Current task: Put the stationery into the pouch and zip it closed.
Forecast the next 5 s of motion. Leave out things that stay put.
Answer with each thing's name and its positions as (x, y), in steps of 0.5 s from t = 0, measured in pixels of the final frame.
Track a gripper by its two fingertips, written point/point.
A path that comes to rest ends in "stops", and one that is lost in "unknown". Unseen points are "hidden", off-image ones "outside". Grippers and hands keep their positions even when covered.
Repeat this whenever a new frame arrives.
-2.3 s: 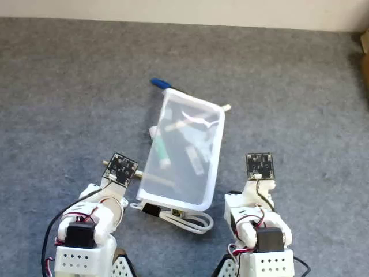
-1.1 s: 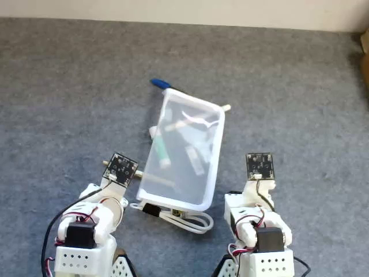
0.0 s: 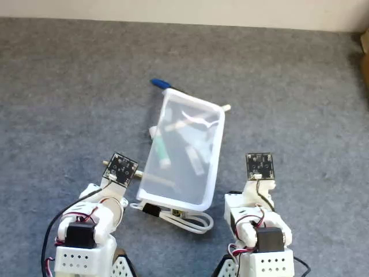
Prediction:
translucent mesh zipper pouch: (182, 150) (182, 150) (182, 150) (182, 150) (182, 150) (183, 150) (182, 150) (179, 137) (170, 125) stops
coiled white cable with black strap: (176, 218) (176, 218) (176, 218) (176, 218) (176, 218) (176, 218) (175, 217) (175, 212) (176, 208) (176, 208) (181, 206)
right gripper: (244, 193)/(250, 193) (243, 187)/(248, 187) (236, 180)/(241, 180) (222, 192)/(227, 190) (205, 202)/(210, 199) (195, 209)/(199, 205) (197, 207)/(202, 204) (203, 189)/(208, 186) (205, 168)/(210, 166) (181, 195)/(186, 192) (190, 199)/(195, 196)

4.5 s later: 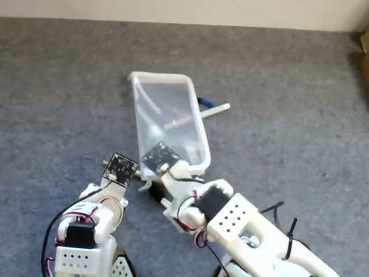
translucent mesh zipper pouch: (170, 125) (171, 126) (172, 126) (177, 128) (179, 128) (179, 128) (179, 128) (180, 130) (179, 126) (178, 122) (178, 120)
coiled white cable with black strap: (176, 208) (181, 206) (186, 204) (206, 198) (216, 197) (216, 197) (216, 197) (213, 199) (208, 190) (202, 181) (200, 177)
right gripper: (181, 195)/(186, 192) (190, 199)/(195, 196) (199, 203)/(203, 201) (220, 199)/(225, 196) (211, 195)/(218, 191) (195, 203)/(214, 188) (198, 210)/(216, 191) (202, 203)/(208, 196) (196, 194)/(203, 187) (190, 185)/(197, 178) (186, 179)/(193, 172)

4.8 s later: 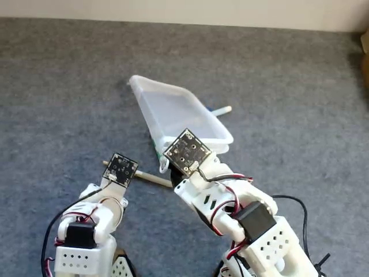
translucent mesh zipper pouch: (178, 119) (179, 121) (181, 123) (183, 125) (182, 126) (182, 127) (180, 127) (176, 126) (171, 124) (162, 122) (157, 119)
coiled white cable with black strap: (199, 176) (201, 179) (204, 181) (205, 185) (203, 187) (202, 188) (201, 187) (200, 184) (201, 179) (207, 171) (213, 164)
black marker with blue caps: (182, 97) (182, 97) (182, 98) (182, 100) (182, 100) (182, 100) (183, 103) (185, 107) stops
left gripper: (106, 188)/(111, 190) (106, 181)/(111, 183) (106, 167)/(111, 169) (110, 147)/(126, 152) (130, 143)/(159, 154) (144, 148)/(171, 161) (140, 147)/(161, 157) (132, 145)/(143, 150) (125, 144)/(129, 145) (117, 142)/(121, 143) (111, 140)/(118, 142)
right gripper: (187, 179)/(194, 173) (185, 178)/(192, 171) (182, 174)/(189, 169) (177, 171)/(185, 167) (174, 173)/(183, 171) (173, 174)/(182, 173) (173, 173)/(182, 171) (173, 171)/(183, 168) (179, 168)/(188, 164) (193, 164)/(201, 158) (204, 162)/(212, 154)

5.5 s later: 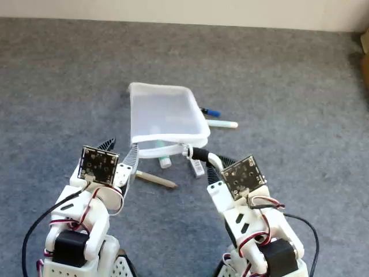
translucent mesh zipper pouch: (165, 118) (164, 118) (169, 124) (171, 134) (137, 128) (121, 134) (103, 136) (100, 136) stops
coiled white cable with black strap: (214, 163) (207, 166) (201, 174) (199, 174) (172, 177) (151, 166) (149, 156) (144, 156) (137, 157) (126, 159) (131, 158)
black marker with blue caps: (187, 106) (186, 106) (186, 108) (184, 113) stops
left gripper: (115, 137)/(137, 144) (121, 134)/(135, 141) (123, 134)/(129, 138) (126, 144)/(130, 149) (92, 132)/(97, 134) (78, 131)/(83, 132) (60, 133)/(65, 134) (56, 134)/(61, 136) (55, 135)/(60, 136) stops
right gripper: (206, 162)/(214, 155) (199, 166)/(208, 159) (194, 176)/(202, 168) (194, 175)/(216, 154) (199, 169)/(227, 149) (197, 171)/(225, 152) (194, 173)/(221, 155) (189, 170)/(216, 156) (185, 169)/(211, 155) (185, 167)/(206, 157) (188, 164)/(199, 159)

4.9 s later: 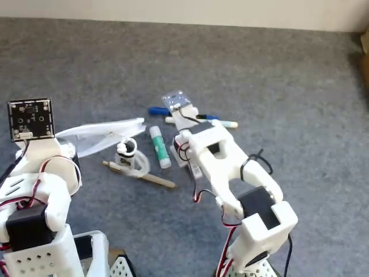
lavender eraser with barcode: (194, 163) (194, 164) hidden (167, 152) (156, 150) (137, 148) (119, 146) (104, 143) (97, 141) (98, 139) (99, 143)
right gripper: (188, 164)/(199, 159) (189, 164)/(199, 160) (194, 160)/(206, 155) (164, 151)/(177, 143) (140, 146)/(153, 136) (122, 145)/(134, 133) (103, 144)/(115, 129) (87, 140)/(98, 126) (78, 136)/(88, 123) (77, 134)/(87, 122) (80, 139)/(90, 127)

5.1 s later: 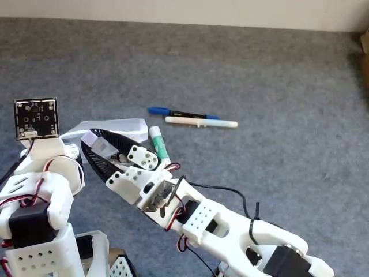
translucent mesh zipper pouch: (102, 138) (103, 137) (103, 137) (103, 137) (99, 136) (94, 134) (81, 135) stops
coiled white cable with black strap: (127, 163) (131, 165) (132, 166) (131, 165) (129, 162) (127, 158) (112, 156) stops
lavender eraser with barcode: (99, 144) (104, 144) (107, 147) (102, 146) (94, 143) (88, 142) (73, 142) stops
left gripper: (57, 136)/(62, 137) (58, 135)/(63, 136) (57, 135)/(62, 136) (57, 135)/(63, 136) (53, 136)/(59, 137) (46, 138)/(51, 138) (33, 142)/(39, 142) stops
right gripper: (81, 141)/(91, 129) (92, 147)/(102, 131) (101, 151)/(112, 135) (104, 158)/(119, 137) (108, 162)/(125, 138) (115, 166)/(133, 141) (136, 141)/(158, 126) (141, 137)/(164, 122) (148, 145)/(171, 132) (149, 147)/(171, 137) (150, 148)/(170, 139)

